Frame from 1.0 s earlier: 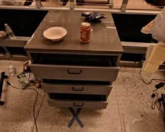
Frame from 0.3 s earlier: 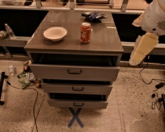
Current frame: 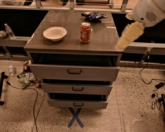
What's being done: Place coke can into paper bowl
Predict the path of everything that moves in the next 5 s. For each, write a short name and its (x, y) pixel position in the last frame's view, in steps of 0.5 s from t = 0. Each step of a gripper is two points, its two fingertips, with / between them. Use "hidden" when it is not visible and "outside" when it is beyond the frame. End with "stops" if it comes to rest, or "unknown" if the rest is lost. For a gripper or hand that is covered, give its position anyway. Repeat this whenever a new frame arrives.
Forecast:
red coke can: (85, 33) (85, 33) (85, 33) (85, 33) (85, 33) (85, 33) (85, 33) (85, 32) (84, 31) (75, 24) (59, 18)
robot gripper: (117, 48)/(127, 16) (95, 42)/(111, 20) (86, 35)/(103, 20) (84, 35)/(100, 21) (78, 36)/(92, 22) (75, 37)/(87, 24) (75, 39)/(86, 25) (77, 36)/(83, 27) (77, 33)/(81, 27) (68, 26)/(72, 20) (52, 19)/(56, 13)

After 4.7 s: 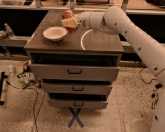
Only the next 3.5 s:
red coke can: (70, 22) (54, 16) (47, 17) (45, 20) (49, 24) (52, 27) (57, 26) (62, 24)
white paper bowl: (55, 34) (55, 34) (55, 34) (55, 34) (55, 34) (54, 34) (57, 32) (60, 29)
robot gripper: (63, 23)/(67, 17) (46, 16)/(51, 12) (39, 17)/(44, 12) (38, 21)/(43, 16) (42, 24)/(46, 19) (46, 27)/(50, 22) (48, 30)/(54, 22) (49, 32)/(59, 21)

